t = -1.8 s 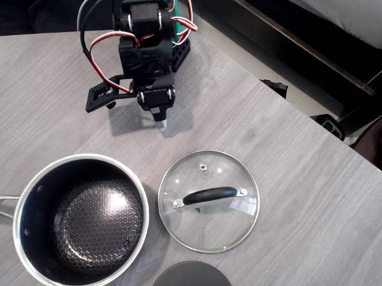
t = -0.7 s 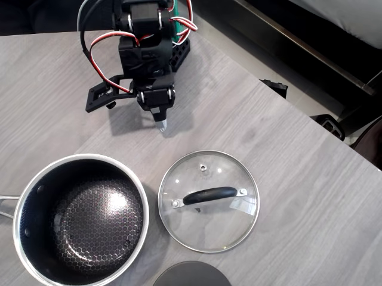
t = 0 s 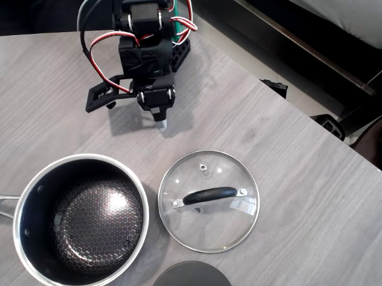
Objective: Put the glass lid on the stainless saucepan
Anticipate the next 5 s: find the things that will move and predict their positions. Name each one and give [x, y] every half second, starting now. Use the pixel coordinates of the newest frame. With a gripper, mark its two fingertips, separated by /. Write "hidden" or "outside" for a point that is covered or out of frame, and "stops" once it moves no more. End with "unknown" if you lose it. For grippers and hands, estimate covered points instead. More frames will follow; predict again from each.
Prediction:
glass lid with black handle: [209, 201] [209, 201] [209, 201] [209, 201] [209, 201] [209, 201] [209, 201] [209, 201] [209, 201] [182, 205] [136, 211]
gripper: [162, 126]/[162, 126] [162, 126]/[162, 126] [170, 125]/[170, 125] [169, 129]/[169, 129] [170, 133]/[170, 133] [213, 165]/[214, 170] [216, 179]/[218, 196] [209, 186]/[211, 203] [212, 198]/[212, 201] [238, 193]/[238, 195] [183, 199]/[183, 200]

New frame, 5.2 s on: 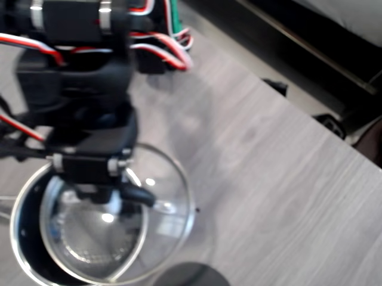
glass lid with black handle: [118, 214] [73, 223] [83, 226] [78, 226] [76, 223] [79, 222] [79, 222] [79, 222] [76, 230] [77, 227] [75, 226]
gripper: [124, 205]/[123, 206] [66, 228]/[65, 229] [73, 236]/[72, 238] [61, 232]/[61, 232] [65, 228]/[64, 229] [69, 228]/[69, 228] [78, 218]/[71, 230] [79, 222]/[78, 223] [84, 217]/[84, 218] [76, 223]/[76, 224] [80, 219]/[79, 220]

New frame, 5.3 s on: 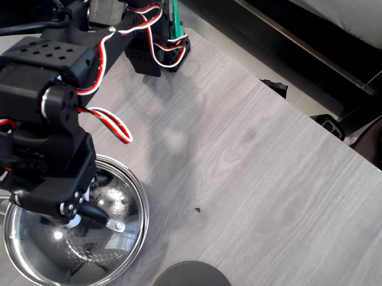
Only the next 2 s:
glass lid with black handle: [74, 225] [95, 216] [86, 213] [79, 215] [73, 217]
gripper: [82, 216]/[82, 218] [81, 219]/[80, 220] [74, 223]/[74, 224] [70, 232]/[69, 232] [73, 219]/[72, 222]

